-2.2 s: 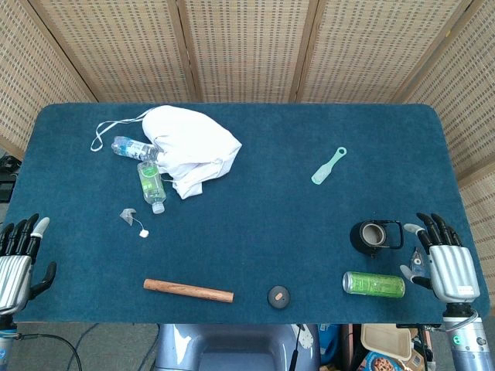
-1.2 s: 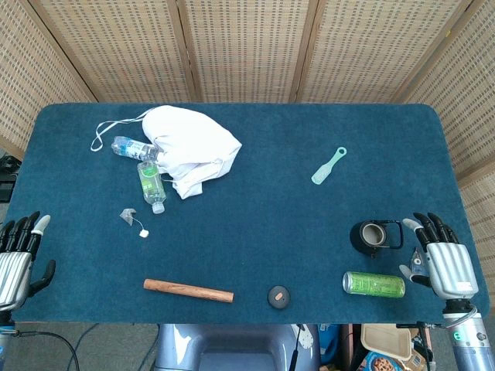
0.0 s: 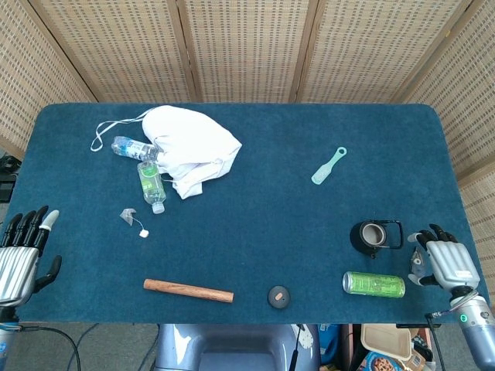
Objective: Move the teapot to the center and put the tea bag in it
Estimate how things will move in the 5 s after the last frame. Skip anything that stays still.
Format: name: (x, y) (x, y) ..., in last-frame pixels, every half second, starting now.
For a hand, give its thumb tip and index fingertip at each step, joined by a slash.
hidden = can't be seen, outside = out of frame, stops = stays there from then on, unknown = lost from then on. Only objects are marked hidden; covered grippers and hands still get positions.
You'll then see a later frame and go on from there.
black teapot: (371, 237) (371, 237) (371, 237) (371, 237) (371, 237) (371, 237) (372, 235) (372, 230) (364, 223) (347, 217) (335, 216)
right robot hand: (410, 276)/(409, 239) (406, 283)/(405, 249) (401, 285)/(401, 251) (405, 266)/(408, 221) (399, 257)/(397, 212) (393, 252)/(389, 207) (393, 246)/(386, 201) (397, 235)/(387, 191) (389, 221)/(375, 179) (369, 212)/(352, 171) (360, 210)/(344, 168)

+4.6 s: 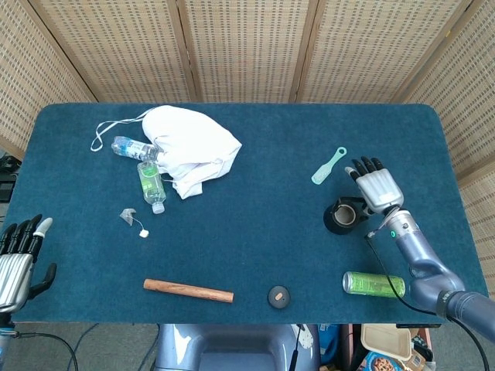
black teapot: (343, 216) (333, 216) (328, 216) (328, 216) (328, 216) (328, 216) (328, 220) (328, 223) stops
right robot hand: (364, 210)/(346, 169) (360, 210)/(343, 168) (356, 210)/(341, 170) (342, 209)/(335, 177) (321, 204)/(325, 182) (318, 204)/(324, 185) (318, 205)/(326, 190) (320, 211)/(330, 196) (324, 223)/(334, 209) (326, 239)/(335, 222) (324, 248)/(334, 230)

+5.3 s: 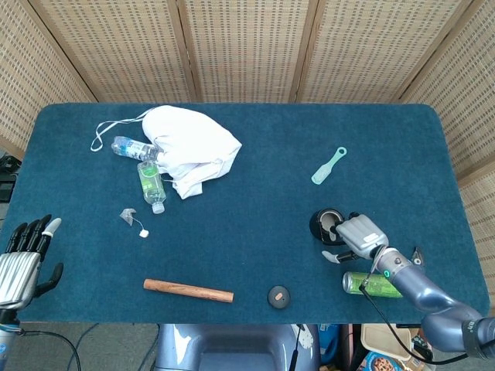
black teapot: (328, 226) (329, 226) (330, 226) (330, 226) (331, 226) (331, 227) (330, 229) (325, 233) (320, 238) (294, 237) (270, 240)
right robot hand: (323, 253)/(333, 236) (323, 257)/(333, 240) (323, 257)/(332, 237) (324, 264)/(335, 237) (323, 267)/(333, 240) (320, 270)/(329, 241) (322, 266)/(332, 239) (320, 259)/(328, 237) (314, 252)/(319, 234) (289, 251)/(292, 231) (262, 254)/(265, 231)

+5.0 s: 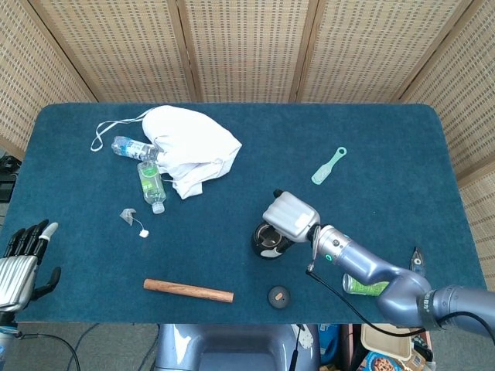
black teapot: (270, 240) (253, 240) (244, 236) (240, 235) (243, 237) (244, 237) (247, 234) stops
left robot hand: (59, 268)/(56, 224) (55, 270)/(52, 226) (48, 274)/(44, 230) (45, 276)/(40, 232) (45, 277)/(40, 233) (47, 276)/(42, 233) (50, 276)/(45, 232) (52, 274)/(49, 230) (56, 271)/(55, 226) (69, 257)/(77, 215) (86, 248)/(100, 210)
right robot hand: (262, 254)/(265, 231) (245, 256)/(247, 233) (237, 250)/(239, 230) (233, 250)/(235, 228) (236, 251)/(238, 230) (241, 251)/(240, 227) (247, 249)/(239, 216) (256, 249)/(249, 216) (266, 244)/(263, 213) (309, 228)/(298, 199) (349, 227)/(339, 197)

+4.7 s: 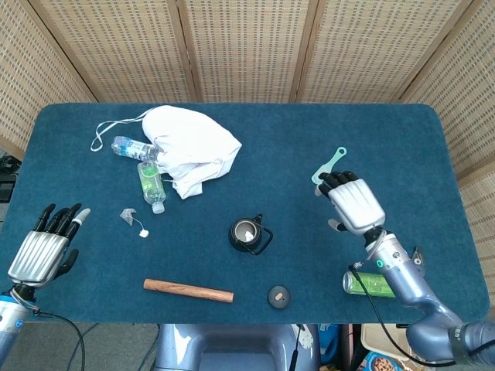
left robot hand: (76, 250)/(88, 210) (94, 247)/(108, 210) (110, 248)/(123, 224) (123, 244)/(132, 228) (132, 242)/(140, 231) (137, 241)/(142, 233) (139, 240)/(143, 233) (140, 239)/(144, 233) (142, 238)/(144, 233) stops
right robot hand: (329, 222)/(317, 193) (361, 230)/(354, 199) (377, 237)/(371, 206) (379, 240)/(374, 209) (384, 242)/(380, 212) (388, 244)/(385, 213) (393, 246)/(390, 215) (395, 247)/(393, 216) (398, 248)/(396, 217) (399, 250)/(398, 219) (401, 251)/(400, 220)

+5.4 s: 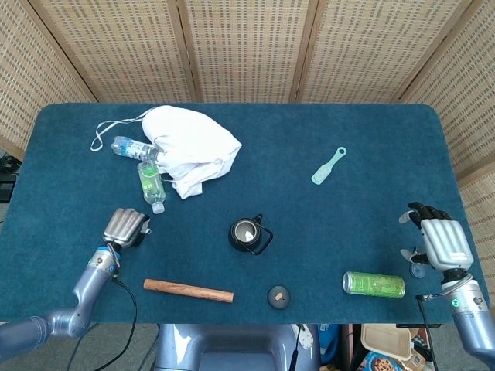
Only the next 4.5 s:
pyramid tea bag with string and tag: (132, 219) (133, 219) (134, 219) (138, 220) (160, 226) (187, 229) (190, 220) (204, 214) (224, 215) (242, 226)
left robot hand: (144, 234)/(145, 231) (144, 232)/(145, 229) (143, 227)/(145, 224) (144, 222)/(145, 218) (147, 217)/(149, 213) (156, 212)/(157, 209) (174, 207)/(174, 203) (199, 201)/(200, 198) (222, 202)/(223, 198) (231, 207)/(233, 204)
right robot hand: (402, 251)/(401, 220) (402, 251)/(401, 220) (401, 251)/(400, 220) (400, 251)/(399, 220) (400, 252)/(400, 221) (400, 252)/(399, 221) (396, 251)/(395, 220) (391, 252)/(391, 221) (391, 254)/(391, 223) (394, 256)/(395, 224)

